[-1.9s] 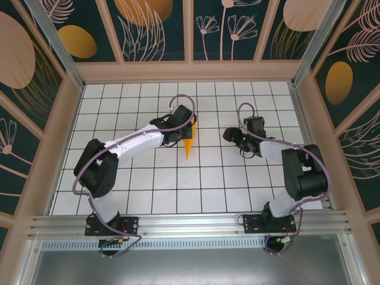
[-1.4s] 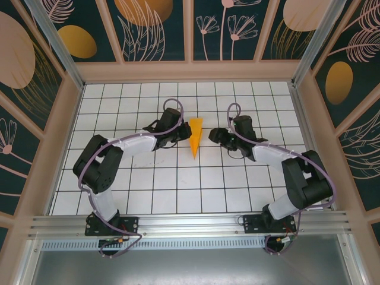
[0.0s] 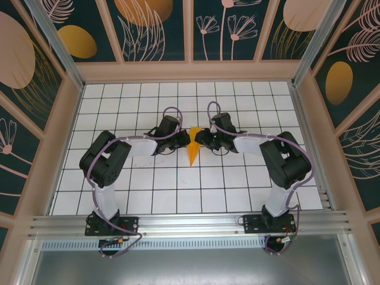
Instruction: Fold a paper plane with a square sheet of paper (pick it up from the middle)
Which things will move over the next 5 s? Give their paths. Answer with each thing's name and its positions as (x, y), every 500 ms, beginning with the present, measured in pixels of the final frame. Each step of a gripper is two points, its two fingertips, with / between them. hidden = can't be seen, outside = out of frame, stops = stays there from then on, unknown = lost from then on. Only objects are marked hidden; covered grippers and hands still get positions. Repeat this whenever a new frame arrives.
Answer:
robot's right gripper: (196, 139)/(199, 142) (198, 140)/(198, 140) (199, 137)/(199, 137) (199, 139)/(199, 139) (198, 139)/(198, 139) (195, 139)/(198, 140) (192, 143)/(201, 145) (193, 144)/(202, 147) (190, 148)/(198, 151) stops

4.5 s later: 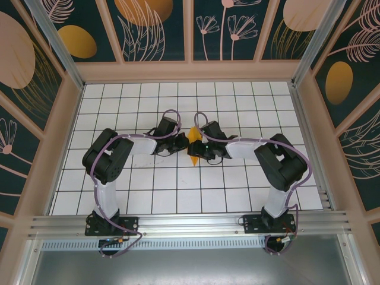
orange folded paper plane: (195, 144) (195, 143) (195, 142) (195, 141) (195, 139) (200, 136) (200, 135) (200, 133) (201, 125) (203, 118) (205, 114)
robot's left gripper: (188, 145)/(189, 144) (186, 142)/(188, 141) (186, 140)/(187, 140) (185, 142)/(186, 142) (183, 143)/(186, 141) (162, 138)/(171, 134) (160, 140)/(170, 135) (158, 140)/(171, 134) (151, 140)/(168, 132) (147, 140)/(164, 132) (147, 141)/(164, 133)
robot's right gripper: (189, 152)/(197, 154) (189, 151)/(198, 152) (193, 151)/(198, 152) (196, 150)/(198, 150) (196, 148)/(196, 148) (202, 142)/(202, 142) (203, 141)/(204, 141) (202, 141)/(202, 141) (201, 137)/(202, 137) (205, 121)/(205, 121) (203, 122)/(206, 122)

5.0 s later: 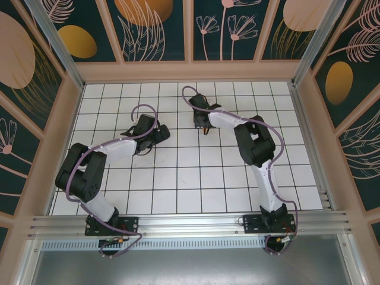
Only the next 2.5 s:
robot's left gripper: (147, 141)/(164, 133) (141, 130)/(159, 121) (98, 129)/(118, 116) (89, 139)/(109, 129) (98, 132)/(119, 127) (100, 131)/(121, 127)
robot's right gripper: (203, 122)/(206, 122) (199, 100)/(214, 101) (265, 111)/(284, 122) (269, 129)/(288, 138) (261, 126)/(281, 131) (259, 127)/(279, 131)

